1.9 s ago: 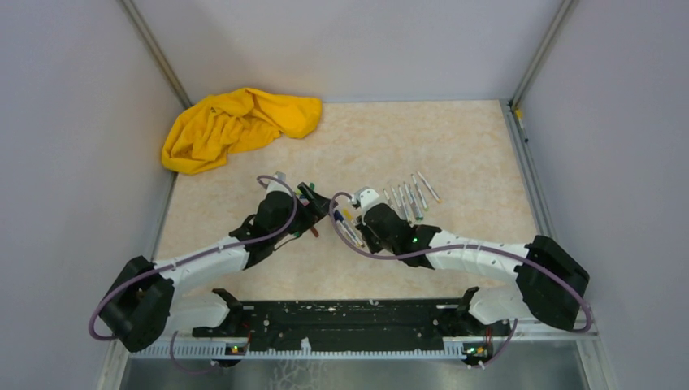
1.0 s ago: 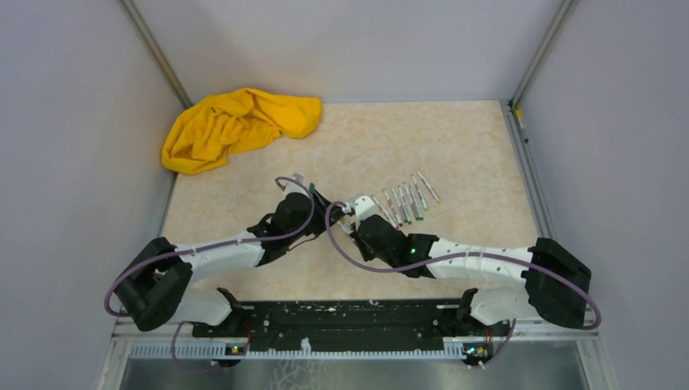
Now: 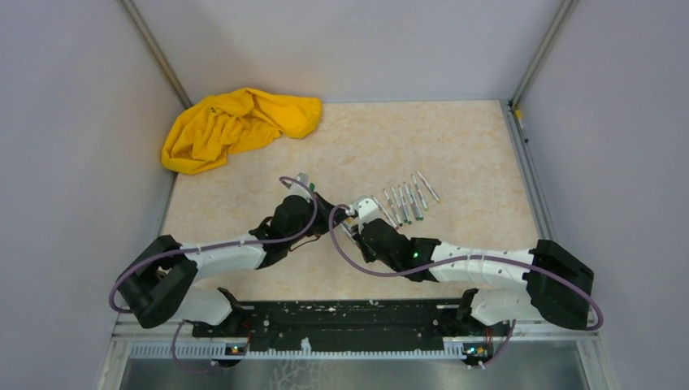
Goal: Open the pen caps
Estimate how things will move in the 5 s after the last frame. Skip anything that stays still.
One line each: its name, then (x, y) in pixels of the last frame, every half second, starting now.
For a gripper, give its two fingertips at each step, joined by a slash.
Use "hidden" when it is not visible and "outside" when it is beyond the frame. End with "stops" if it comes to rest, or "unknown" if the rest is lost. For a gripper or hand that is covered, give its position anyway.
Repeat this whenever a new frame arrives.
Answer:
yellow pen cap: (349, 222) (349, 222) (330, 205) (319, 206) (311, 215) stops
white pen with yellow tip: (361, 237) (361, 237) hidden hidden hidden hidden hidden hidden (383, 217) stops
robot's left gripper: (351, 213)/(351, 213) (351, 215)/(351, 215) (336, 202)/(336, 202) (322, 196)/(322, 196) (308, 209)/(308, 209) (305, 214)/(310, 211) (303, 213)/(309, 209) (295, 212)/(310, 200) (295, 217)/(310, 205) stops
robot's right gripper: (357, 241)/(360, 239) (359, 240)/(360, 239) (361, 239)/(362, 239) (378, 239)/(379, 238) (386, 225)/(387, 225) (382, 222)/(384, 221) (380, 222)/(387, 217) (366, 218)/(374, 212) (355, 233)/(363, 226) (353, 234)/(360, 228) (356, 231)/(356, 230)

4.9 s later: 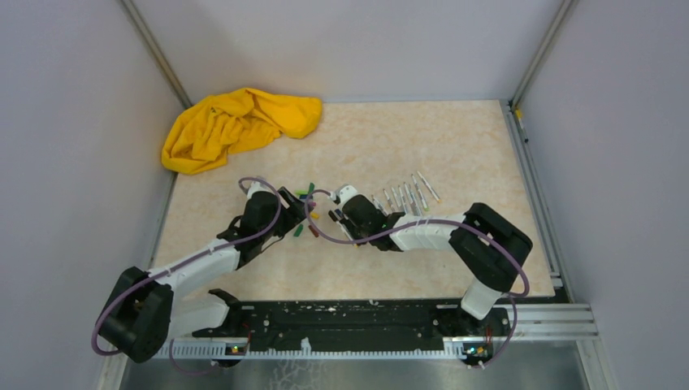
dark blue pen cap: (338, 213) (342, 206) hidden hidden hidden hidden (322, 191) hidden (313, 219) stops
white pen with blue tip: (353, 231) (356, 223) hidden hidden hidden hidden (362, 231) hidden hidden hidden (377, 225)
robot's left gripper: (296, 218)/(311, 207) (312, 220)/(327, 209) (329, 223)/(344, 211) (338, 215)/(339, 213) (342, 213)/(343, 213) (342, 215)/(343, 214) (324, 193)/(326, 191) (312, 208)/(313, 207) (305, 219)/(310, 216) (302, 220)/(310, 214) (297, 220)/(313, 207)
robot's right gripper: (355, 231)/(355, 230) (359, 225)/(359, 225) (354, 230)/(354, 230) (349, 235)/(349, 234) (347, 236)/(351, 232) (349, 235)/(349, 234) (363, 244)/(364, 243) (367, 227)/(368, 226) (378, 225)/(379, 225) (376, 227)/(383, 223) (363, 219)/(373, 213)

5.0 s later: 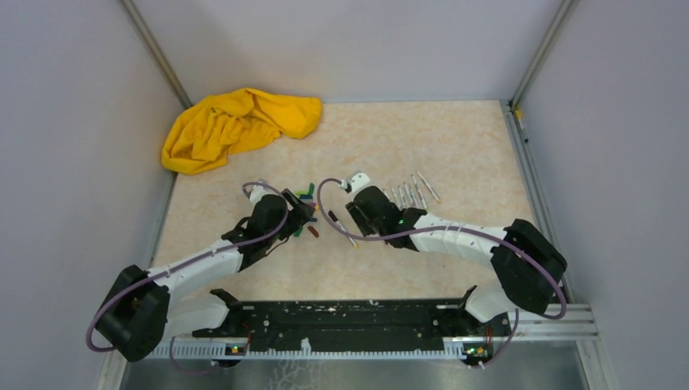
black pen cap: (333, 215) (333, 215) (332, 217) (333, 220) (331, 220) (333, 224) hidden hidden hidden hidden (313, 203)
white pen with black tip: (346, 232) hidden hidden (347, 236) (346, 236) (347, 239) hidden hidden hidden hidden (358, 253)
robot's left gripper: (296, 221)/(313, 208) (296, 222)/(312, 208) (296, 224)/(312, 210) (298, 224)/(314, 211) (308, 228)/(324, 214) (323, 227)/(336, 215) (330, 221)/(334, 218) (334, 218)/(335, 218) (339, 219)/(340, 218) (335, 220)/(335, 219) (313, 202)/(314, 201)
robot's right gripper: (361, 219)/(371, 212) (348, 236)/(357, 228) (347, 239)/(352, 234) (352, 239)/(353, 238) (351, 240)/(352, 240) (345, 244)/(346, 244) (348, 246)/(349, 246) (347, 247)/(349, 245) (341, 242)/(346, 238) (343, 240)/(343, 240) (364, 257)/(364, 257)

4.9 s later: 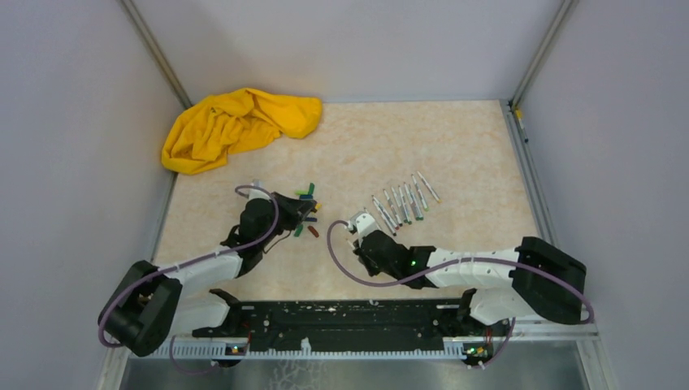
black pen cap: (313, 203) hidden hidden hidden hidden (294, 220) stops
white pen with black tip: (358, 253) hidden hidden hidden hidden (366, 232) stops
robot's left gripper: (315, 203)/(315, 202) (304, 201)/(305, 200) (294, 215)/(297, 213) (290, 219)/(298, 214) (283, 218)/(302, 205) (272, 212)/(294, 198) (259, 189)/(283, 174) (247, 178)/(273, 166) (250, 179)/(279, 173) stops
robot's right gripper: (361, 256)/(361, 255) (364, 237)/(365, 236) (371, 230)/(372, 229) (367, 228)/(371, 226) (365, 229)/(374, 224) (362, 219)/(381, 209) (371, 198)/(403, 186) (414, 153)/(450, 154) (423, 156)/(458, 158) (430, 171)/(462, 177) (433, 170)/(465, 179)

